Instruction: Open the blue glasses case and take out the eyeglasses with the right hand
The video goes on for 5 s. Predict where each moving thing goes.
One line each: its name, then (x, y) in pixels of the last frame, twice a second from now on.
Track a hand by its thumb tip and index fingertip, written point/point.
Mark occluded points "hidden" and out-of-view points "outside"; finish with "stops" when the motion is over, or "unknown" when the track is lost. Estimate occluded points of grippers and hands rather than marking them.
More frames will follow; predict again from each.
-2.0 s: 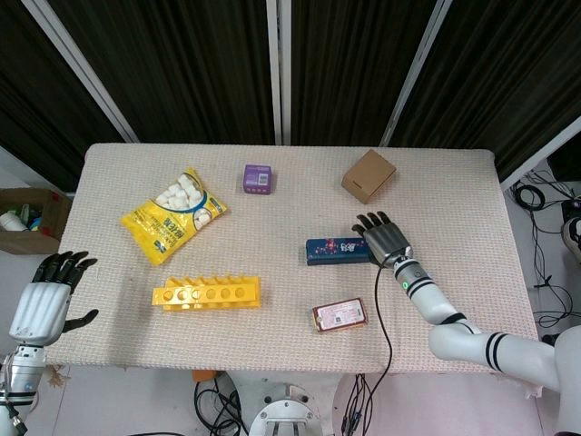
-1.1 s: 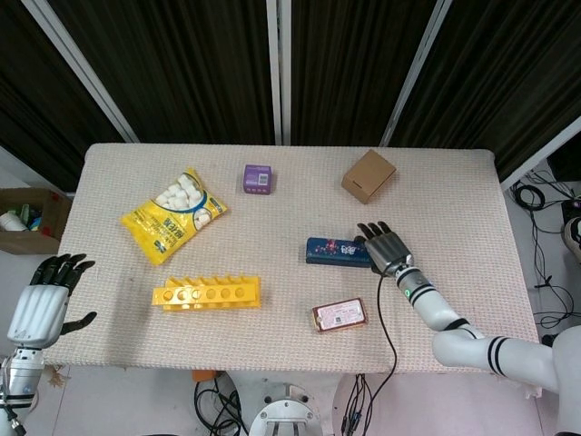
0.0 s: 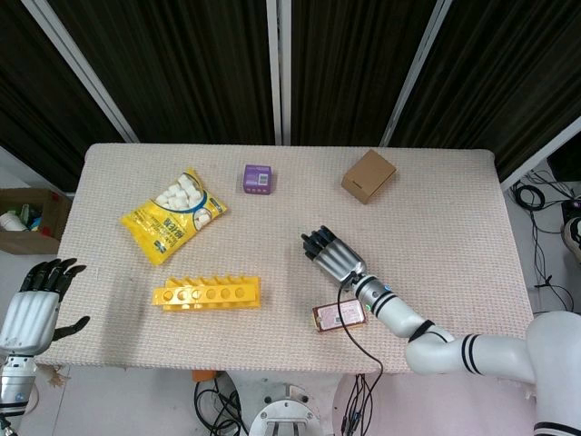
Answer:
blue glasses case: hidden (345, 258) (359, 261) (359, 261) (359, 261) (360, 262) (360, 261) (359, 249) (359, 249) (360, 247) (365, 238)
right robot hand: (318, 263)/(304, 245) (347, 253)/(334, 230) (386, 266)/(374, 244) (377, 277)/(361, 243) (371, 271)/(359, 243) (373, 270)/(360, 247) (367, 256)/(356, 241) (359, 233)/(343, 211) (365, 283)/(348, 267) (352, 279)/(335, 269) (344, 250)/(328, 232)

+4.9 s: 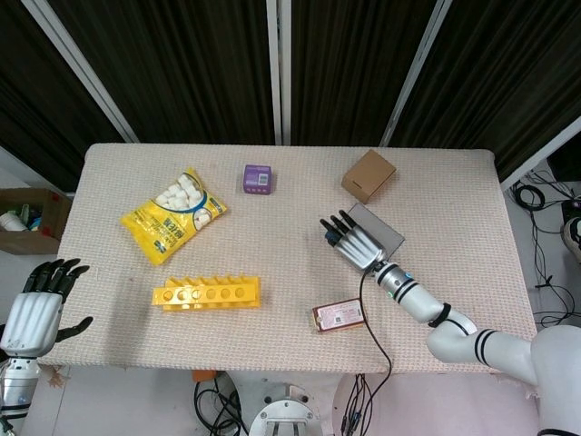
blue glasses case: (365, 238) (368, 238) (368, 239) (367, 243) (352, 252) (341, 257) (342, 259) (343, 261) (343, 260) (341, 255) (343, 248)
right robot hand: (341, 253)/(325, 235) (357, 241)/(342, 221) (359, 245)/(344, 226) (348, 249)/(332, 229) (319, 246)/(295, 220) (320, 245)/(297, 216) (342, 251)/(327, 224) (340, 247)/(326, 222) (337, 244)/(324, 221) (335, 238)/(323, 215) (338, 234)/(328, 213)

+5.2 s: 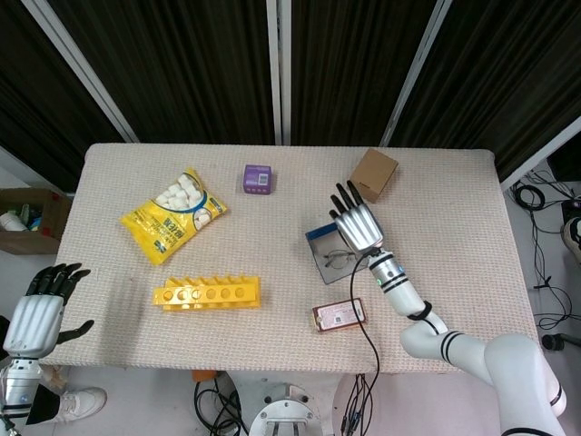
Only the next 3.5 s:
thin-framed eyeglasses: (347, 257) (346, 257) (346, 257) (346, 257) (345, 256) (332, 260) (298, 281) (288, 282)
right robot hand: (340, 233)/(330, 213) (338, 229)/(320, 194) (354, 249)/(342, 228) (352, 254)/(342, 236) (349, 254)/(340, 238) (336, 260)/(326, 244) (302, 278)/(290, 264) (296, 280)/(268, 258)

